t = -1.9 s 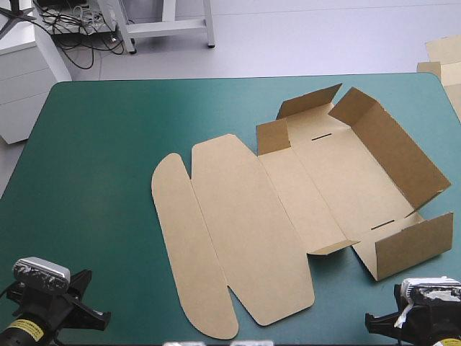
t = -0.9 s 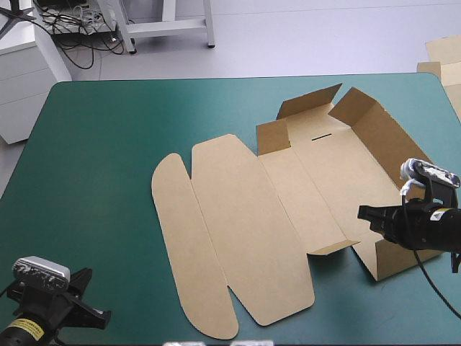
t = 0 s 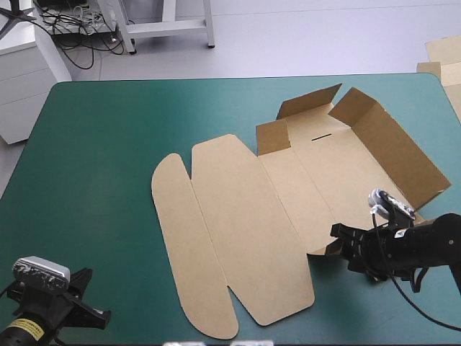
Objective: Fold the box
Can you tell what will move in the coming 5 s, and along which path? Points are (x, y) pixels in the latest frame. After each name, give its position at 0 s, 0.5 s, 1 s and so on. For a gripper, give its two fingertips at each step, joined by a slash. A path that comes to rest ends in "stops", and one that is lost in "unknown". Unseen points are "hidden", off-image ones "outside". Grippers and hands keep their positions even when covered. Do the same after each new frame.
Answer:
brown cardboard box: (297, 206) (297, 206) (297, 206) (296, 204) (295, 199) (291, 195) (273, 211) (254, 228) (239, 240) (236, 239) (234, 237)
right gripper: (326, 249)/(344, 262) (328, 243)/(341, 256) (330, 237)/(338, 250) (343, 230)/(348, 238) (358, 210)/(362, 212) (345, 164)/(351, 165) (305, 164)/(309, 163) (266, 164)/(267, 161) (235, 164)/(235, 159) (235, 165)/(236, 156) (235, 165)/(237, 153)

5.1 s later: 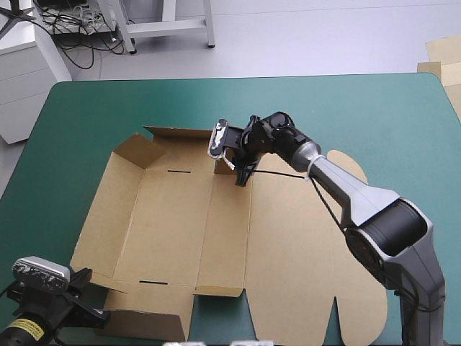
left gripper: (46, 263)/(90, 270) (46, 263)/(90, 270) (46, 263)/(90, 270) (49, 253)/(93, 260) (48, 234)/(88, 241) (28, 193)/(59, 200) (21, 168)/(43, 176) (48, 188)/(67, 200) (74, 208)/(90, 223) (99, 226)/(116, 237) (109, 231)/(114, 240)
right gripper: (235, 165)/(238, 152) (319, 116)/(341, 99) (414, 132)/(443, 128) (429, 203)/(460, 204) (427, 266)/(460, 270) (424, 272)/(460, 277) (422, 276)/(460, 281) stops

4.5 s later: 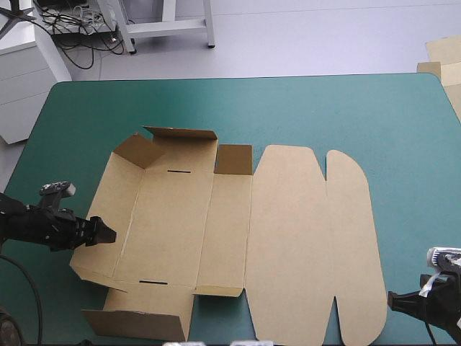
brown cardboard box: (233, 237) (234, 237) (235, 237) (248, 235) (261, 233) (280, 236) (296, 239) stops
left gripper: (99, 226)/(116, 236) (109, 231)/(114, 241) (114, 234)/(117, 235) (149, 202)/(152, 204) (184, 170)/(187, 173) (226, 144)/(228, 148) (257, 147)/(257, 152) (260, 151)/(260, 157) stops
right gripper: (422, 276)/(460, 281) (421, 276)/(460, 281) (420, 275)/(460, 280) (420, 275)/(460, 280) (420, 275)/(460, 280) (420, 275)/(460, 280) (418, 275)/(460, 280) (405, 273)/(446, 276) (398, 205)/(436, 208) (392, 137)/(425, 140) (380, 114)/(401, 116)

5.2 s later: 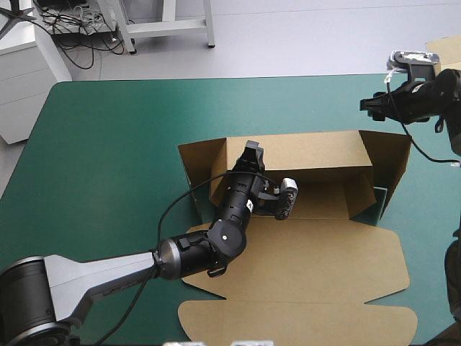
right gripper: (374, 115)/(389, 117) (371, 134)/(377, 135) (375, 146)/(379, 149) (367, 175)/(374, 184) (364, 187)/(373, 202) (362, 196)/(374, 213) (348, 189)/(370, 200) (339, 178)/(366, 183) (344, 168)/(367, 174) (344, 165)/(364, 169) (341, 161)/(352, 162)

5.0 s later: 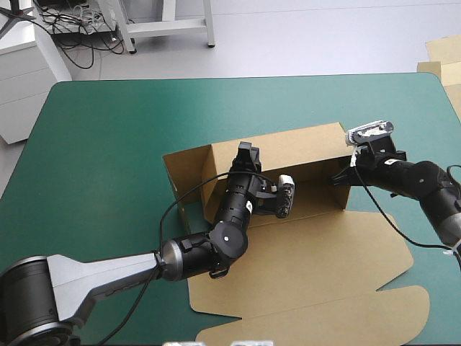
brown cardboard box: (290, 237) (289, 233) (286, 232) (275, 235) (267, 240) (265, 241) (266, 241) (267, 241) (268, 241) (272, 238) (279, 220)
left gripper: (256, 149)/(256, 156) (263, 146)/(262, 174) (262, 139)/(260, 168) (93, 84)/(133, 95) (34, 101)/(73, 108) (33, 119)/(66, 126) (41, 128)/(70, 133) (51, 136)/(73, 140) (62, 142)/(72, 144) (79, 143)/(84, 145) (119, 136)/(122, 139)
right gripper: (341, 161)/(352, 162) (338, 150)/(346, 150) (336, 146)/(342, 146) (334, 151)/(340, 151) (317, 158)/(324, 158) (312, 161)/(321, 161) (321, 156)/(337, 154) (322, 159)/(343, 156) (307, 177)/(323, 174) (314, 174)/(322, 172) (330, 158)/(339, 157)

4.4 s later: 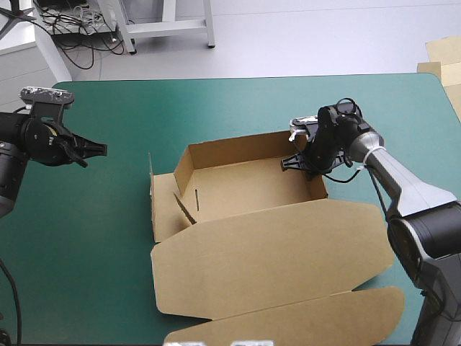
brown cardboard box: (269, 243) (277, 225) (284, 207) (291, 190) (271, 197) (249, 203) (228, 216) (217, 223) (214, 226) (210, 228) (213, 231)
left gripper: (68, 145)/(73, 146) (108, 138)/(111, 141) (148, 132)/(149, 135) (187, 125)/(187, 130) (192, 128)/(192, 133) (193, 130)/(193, 135) (170, 153)/(172, 158) (132, 168)/(153, 168) (131, 169)/(147, 170) (129, 171)/(142, 171) (133, 173)/(144, 174)
right gripper: (309, 178)/(318, 177) (325, 163)/(334, 161) (342, 147)/(351, 146) (357, 132)/(366, 131) (329, 134)/(338, 134) (302, 137)/(310, 137) (279, 144)/(287, 144) (267, 152)/(275, 151) (267, 155)/(275, 154) (266, 157)/(274, 157) (271, 161)/(279, 161)

